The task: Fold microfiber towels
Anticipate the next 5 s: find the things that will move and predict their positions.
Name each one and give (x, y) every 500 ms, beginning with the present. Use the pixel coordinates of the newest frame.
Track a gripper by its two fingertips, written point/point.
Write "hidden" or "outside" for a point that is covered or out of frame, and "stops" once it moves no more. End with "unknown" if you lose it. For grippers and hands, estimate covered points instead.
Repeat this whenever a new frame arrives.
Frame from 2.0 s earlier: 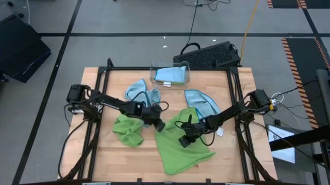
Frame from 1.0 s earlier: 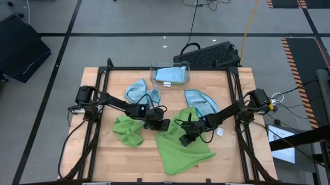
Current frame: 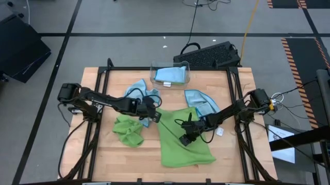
robot's left gripper: (155, 112)/(156, 112) (152, 111)/(155, 113) (160, 115)/(163, 116) (162, 112)/(162, 112) (165, 112)/(165, 112) (164, 106)/(164, 106) (157, 105)/(159, 105) (151, 106)/(156, 107) (147, 106)/(152, 107) stops
robot's right gripper: (183, 142)/(183, 142) (182, 131)/(185, 129) (189, 115)/(192, 114) (189, 114)/(190, 113) (188, 112)/(188, 112) (187, 104)/(187, 104) (187, 101)/(188, 101) (192, 96)/(196, 95) (191, 98)/(194, 97) (192, 98)/(193, 98) (191, 101)/(193, 100)

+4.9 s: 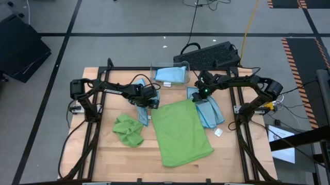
robot's left gripper: (147, 106)/(153, 107) (147, 106)/(153, 107) (152, 106)/(157, 107) (151, 108)/(157, 109) (151, 110)/(156, 110) (153, 112)/(156, 113) (154, 110)/(154, 110) (154, 97)/(154, 97) (155, 114)/(155, 114) (154, 127)/(154, 127) (158, 133)/(158, 133)
robot's right gripper: (192, 101)/(194, 100) (190, 99)/(191, 99) (191, 100)/(191, 100) (191, 100)/(191, 100) (191, 100)/(191, 100) (191, 100)/(191, 100) (191, 97)/(191, 97) (190, 91)/(190, 91) (197, 104)/(197, 104) (201, 119)/(201, 119) (205, 128)/(205, 128)

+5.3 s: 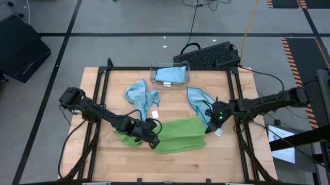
robot's left gripper: (157, 137)/(157, 137) (156, 138)/(156, 138) (156, 141)/(156, 141) (156, 143)/(156, 143) (155, 147)/(158, 150) (163, 145)/(165, 148) (164, 152)/(164, 153) (163, 153)/(163, 153) (155, 133)/(157, 135) (155, 118)/(160, 123) (153, 123)/(159, 127)
robot's right gripper: (205, 133)/(205, 133) (205, 138)/(205, 138) (205, 142)/(205, 142) (204, 145)/(204, 145) (206, 149)/(208, 148) (198, 139)/(200, 139) (201, 147)/(202, 147) (199, 148)/(200, 148) (201, 139)/(201, 139) (206, 136)/(206, 136) (206, 130)/(206, 130)

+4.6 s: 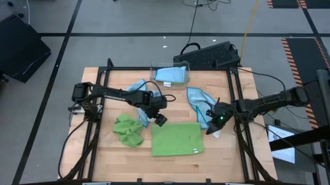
robot's left gripper: (156, 118)/(161, 123) (154, 123)/(159, 128) (153, 125)/(156, 131) (156, 126)/(156, 127) (157, 129)/(157, 129) (160, 131)/(160, 132) (160, 133)/(160, 133) (162, 132)/(162, 132) (159, 135)/(160, 136) (143, 145)/(148, 152) (145, 142)/(153, 149)
robot's right gripper: (206, 134)/(206, 134) (207, 129)/(207, 129) (206, 128)/(206, 128) (189, 119)/(189, 119) (168, 125)/(167, 122) (163, 130)/(161, 125) (162, 134)/(160, 129) (162, 136)/(161, 134) (161, 135)/(161, 135) (162, 136)/(162, 136) (161, 133)/(161, 133)

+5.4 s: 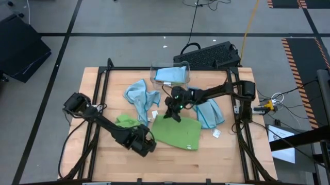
green microfiber towel: (176, 133) (177, 123) (178, 121) (180, 120) (181, 119) (182, 118) (182, 118) (182, 118) (183, 118) (183, 120) (180, 130)
robot's left gripper: (146, 136)/(155, 141) (152, 118)/(159, 123) (152, 102)/(159, 109) (152, 105)/(159, 113) (157, 100)/(164, 109) (163, 96)/(167, 105) (164, 95)/(166, 102) (165, 98)/(165, 103) (168, 99)/(168, 100) (168, 104)/(168, 105) (173, 127)/(173, 127)
robot's right gripper: (163, 117)/(163, 117) (166, 107)/(166, 107) (167, 106)/(167, 106) (172, 103)/(172, 103) (176, 102)/(176, 102) (179, 105)/(179, 105) (179, 107)/(179, 107) (179, 109)/(179, 109) (178, 108)/(178, 108) (180, 106)/(180, 106) (190, 121)/(190, 121)

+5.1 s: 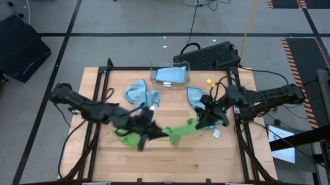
green microfiber towel: (180, 132) (184, 135) (181, 121) (180, 131) (178, 128) (178, 122) stops
robot's left gripper: (170, 134)/(170, 134) (163, 125)/(163, 125) (163, 111)/(163, 111) (164, 142)/(164, 142) (160, 112)/(160, 112) (166, 106)/(166, 107) (167, 114)/(167, 114) (166, 116)/(166, 116) stops
robot's right gripper: (195, 127)/(195, 127) (184, 113)/(184, 113) (185, 107)/(185, 107) (184, 119)/(184, 119) (184, 111)/(184, 111) (187, 108)/(188, 107) (180, 102)/(183, 99) (173, 103)/(176, 99) (172, 106)/(175, 102) (173, 107)/(174, 105) (172, 106)/(172, 106)

